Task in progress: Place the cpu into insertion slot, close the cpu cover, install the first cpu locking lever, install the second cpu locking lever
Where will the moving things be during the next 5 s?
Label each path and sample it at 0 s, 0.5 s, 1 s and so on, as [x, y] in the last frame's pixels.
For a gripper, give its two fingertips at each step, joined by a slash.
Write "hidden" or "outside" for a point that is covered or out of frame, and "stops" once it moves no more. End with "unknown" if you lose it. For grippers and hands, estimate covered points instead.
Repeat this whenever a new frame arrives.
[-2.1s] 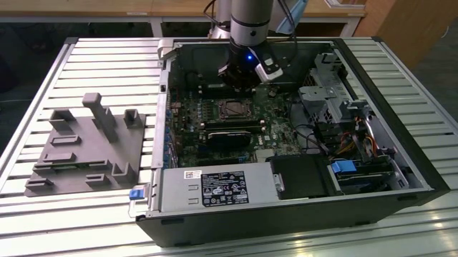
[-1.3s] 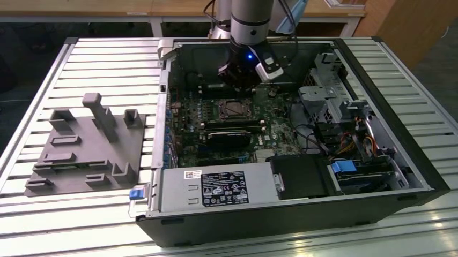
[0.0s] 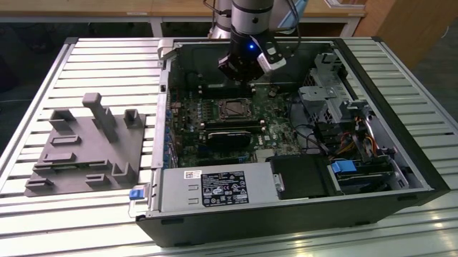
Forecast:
gripper: [242, 94]/[242, 94] [243, 95]/[242, 95] [243, 96]/[243, 96] [243, 98]/[243, 98] [243, 96]/[243, 96] [243, 99]/[243, 99] [244, 103]/[244, 103] [245, 105]/[245, 105] [245, 107]/[245, 107] [245, 109]/[245, 109] [245, 112]/[245, 112]

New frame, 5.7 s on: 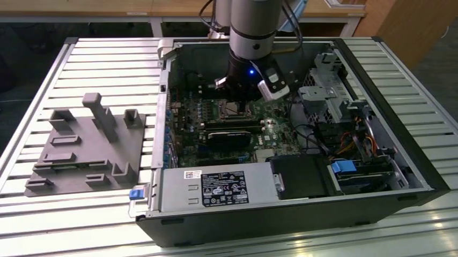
metal cpu locking lever: [242, 113] [240, 113] [238, 114] [238, 115] [236, 115] [235, 116] stops
gripper: [241, 114]/[240, 114] [237, 115]/[237, 115] [236, 117]/[236, 117] [234, 119]/[234, 119] [231, 120]/[231, 120] [229, 120]/[229, 120] [229, 121]/[228, 121] [227, 122]/[227, 122] [224, 122]/[224, 122] stops

